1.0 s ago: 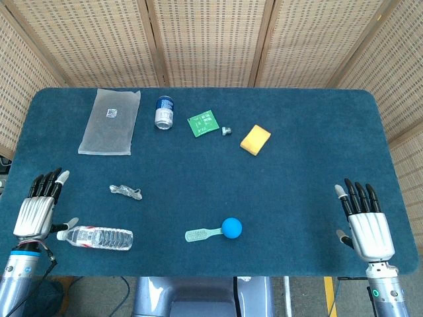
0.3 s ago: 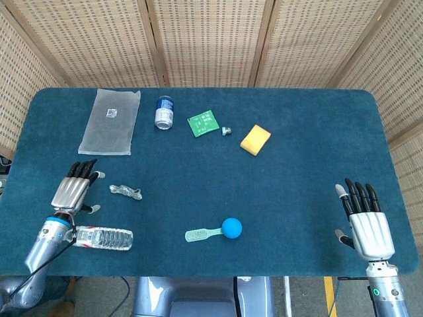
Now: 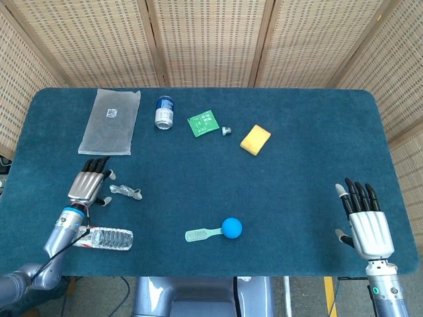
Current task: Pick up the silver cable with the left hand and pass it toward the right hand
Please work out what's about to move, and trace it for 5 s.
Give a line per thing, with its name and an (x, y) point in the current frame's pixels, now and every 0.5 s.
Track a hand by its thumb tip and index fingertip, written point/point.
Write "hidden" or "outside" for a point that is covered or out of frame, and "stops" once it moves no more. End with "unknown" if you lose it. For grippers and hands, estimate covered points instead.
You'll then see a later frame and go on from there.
silver cable bundle: (126, 192) (126, 192) (126, 191) (124, 190) (125, 188) (130, 186) (145, 180) (193, 176) (227, 179) (235, 179) (235, 178)
left robot hand: (110, 199)/(114, 178) (118, 196)/(121, 183) (120, 192)/(122, 184) (118, 191)/(118, 184) (118, 188)/(119, 182) (122, 186)/(123, 180) (140, 183)/(139, 177) (189, 182)/(189, 175) (222, 184)/(221, 178) (230, 184)/(228, 178) (231, 184)/(220, 182)
right robot hand: (337, 230)/(337, 185) (338, 230)/(338, 184) (338, 230)/(338, 184) (338, 231)/(338, 184) (338, 231)/(338, 185) (336, 231)/(336, 185) (325, 227)/(323, 182) (290, 209)/(278, 175) (261, 196)/(248, 169) (247, 192)/(237, 172) (244, 187)/(236, 174)

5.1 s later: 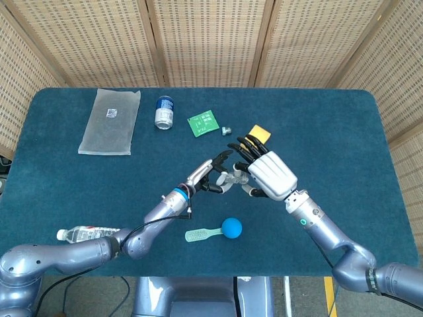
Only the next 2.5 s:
silver cable bundle: (235, 178) (237, 178) (236, 177) (235, 175) (226, 168) (215, 162)
left robot hand: (231, 184)/(219, 183) (231, 183)/(220, 184) (231, 183)/(220, 185) (228, 181)/(218, 183) (215, 175)/(206, 176) (202, 169)/(193, 170)
right robot hand: (243, 186)/(236, 174) (242, 185)/(234, 170) (242, 182)/(234, 170) (245, 176)/(237, 169) (251, 167)/(245, 162) (256, 160)/(252, 157)

